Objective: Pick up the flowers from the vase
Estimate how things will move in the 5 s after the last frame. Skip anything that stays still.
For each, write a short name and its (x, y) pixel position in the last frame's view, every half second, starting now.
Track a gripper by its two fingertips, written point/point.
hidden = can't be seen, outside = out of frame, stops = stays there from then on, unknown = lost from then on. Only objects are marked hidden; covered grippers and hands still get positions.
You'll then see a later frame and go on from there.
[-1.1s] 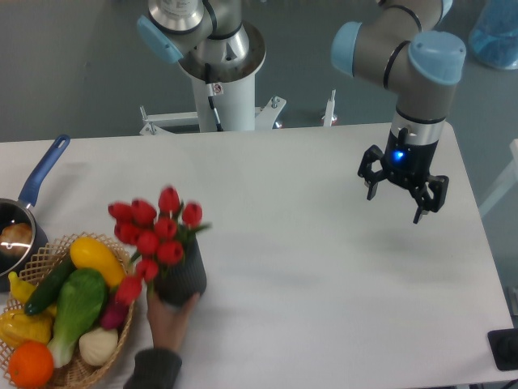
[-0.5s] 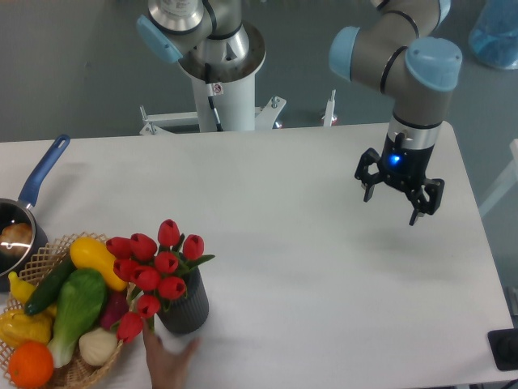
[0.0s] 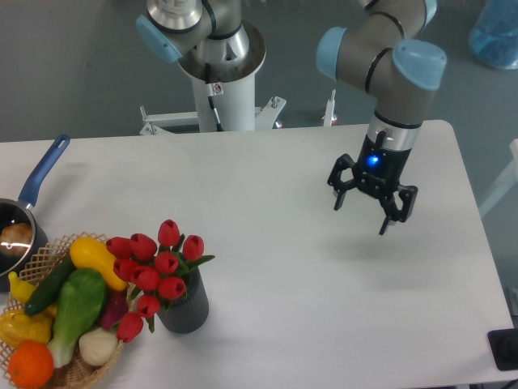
red tulip bouquet: (155, 271) (155, 271) (155, 271) (155, 271) (155, 271) (154, 271) (143, 272) (137, 276) (145, 272) (161, 259) (183, 243)
gripper: (378, 232)/(336, 210) (342, 248)/(300, 222) (276, 263)/(237, 229) (239, 263)/(203, 224) (211, 269)/(178, 228) (191, 283)/(161, 240) (160, 273)/(153, 262) (157, 269)/(157, 269) (163, 262)/(163, 262) (172, 253)/(172, 253) (187, 235)/(187, 235)

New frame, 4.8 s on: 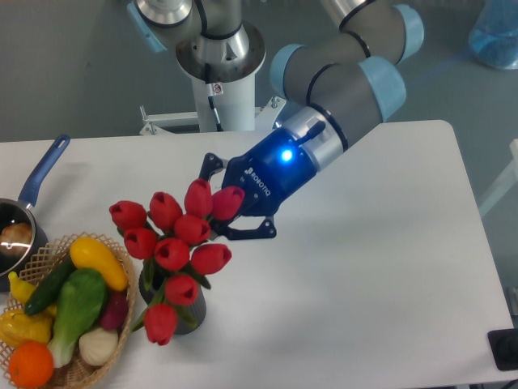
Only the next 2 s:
red tulip bouquet: (177, 248) (196, 233) (266, 251) (328, 263) (359, 265)
gripper: (185, 242)/(185, 242) (197, 226)/(197, 226) (268, 234)/(268, 234) (342, 254)/(342, 254) (383, 241)/(383, 241)

